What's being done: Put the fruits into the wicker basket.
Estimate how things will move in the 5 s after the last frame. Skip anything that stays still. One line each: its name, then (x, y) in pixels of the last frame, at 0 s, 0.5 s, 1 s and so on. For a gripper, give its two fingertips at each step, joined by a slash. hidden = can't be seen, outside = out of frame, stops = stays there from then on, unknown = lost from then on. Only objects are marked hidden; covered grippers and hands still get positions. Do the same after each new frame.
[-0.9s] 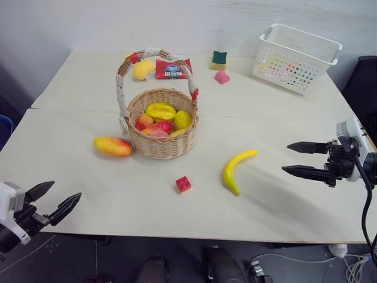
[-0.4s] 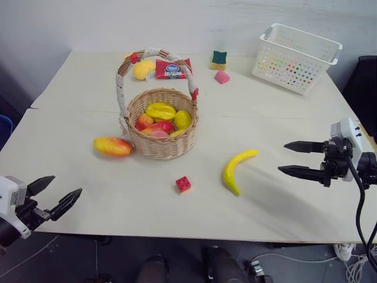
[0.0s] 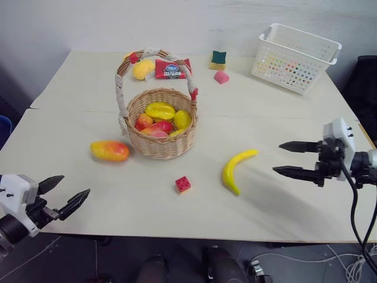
red toy brick: (183, 185) (180, 185) (185, 179) (212, 151) (279, 168) (298, 173) (305, 179) (305, 178) stops
yellow-red mango: (110, 151) (106, 150) (105, 151) (110, 148) (107, 150) (107, 150) (111, 148) (112, 152) (115, 167) (147, 113) (154, 105)
left gripper: (65, 176)/(91, 189) (108, 180)/(115, 214) (119, 172)/(125, 208) (138, 158)/(147, 193) (157, 154)/(164, 188) (117, 155)/(128, 184) (90, 132)/(102, 160) (100, 136)/(106, 160) (116, 156)/(116, 178) (146, 105)/(153, 126) (149, 99)/(160, 124)
right gripper: (278, 146)/(272, 169) (185, 176)/(194, 208) (170, 171)/(178, 195) (204, 145)/(203, 159) (283, 157)/(269, 162) (273, 147)/(264, 169) (236, 141)/(236, 177) (229, 136)/(229, 173) (230, 131)/(227, 166) (234, 132)/(229, 166) (243, 137)/(232, 163)

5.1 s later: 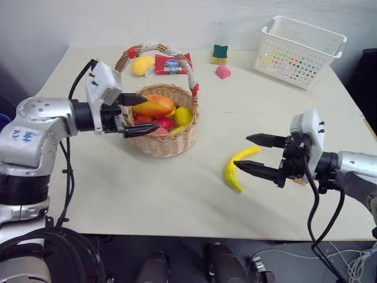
red toy brick: (303, 176) (304, 175) (305, 176) (302, 174) (299, 172) (300, 173) (299, 172) hidden (291, 167) hidden (294, 169)
yellow-red mango: (154, 106) (155, 109) (156, 109) (152, 109) (149, 110) (149, 109) (145, 108) (142, 109) (140, 109) (168, 100) (236, 97)
yellow banana: (236, 165) (235, 165) (242, 162) (240, 159) (228, 155) (172, 122) (131, 113) (126, 115) (122, 115) (149, 95) (218, 87)
wicker basket: (159, 110) (160, 110) (161, 110) (156, 110) (153, 110) (152, 110) (147, 108) (143, 109) (141, 110) (169, 99) (237, 97)
left gripper: (148, 100)/(160, 126) (153, 147)/(149, 185) (160, 145)/(156, 182) (167, 144)/(161, 181) (165, 139)/(163, 175) (139, 119)/(145, 153) (131, 114)/(139, 147) (133, 107)/(142, 140) (130, 96)/(142, 129) (134, 90)/(147, 122) (158, 89)/(169, 120)
right gripper: (246, 138)/(233, 162) (229, 162)/(210, 172) (236, 160)/(223, 166) (234, 159)/(223, 165) (231, 161)/(220, 166) (178, 128)/(168, 137) (146, 104)/(133, 117) (182, 88)/(167, 100) (180, 77)/(165, 85) (205, 79)/(198, 83) (272, 89)/(267, 93)

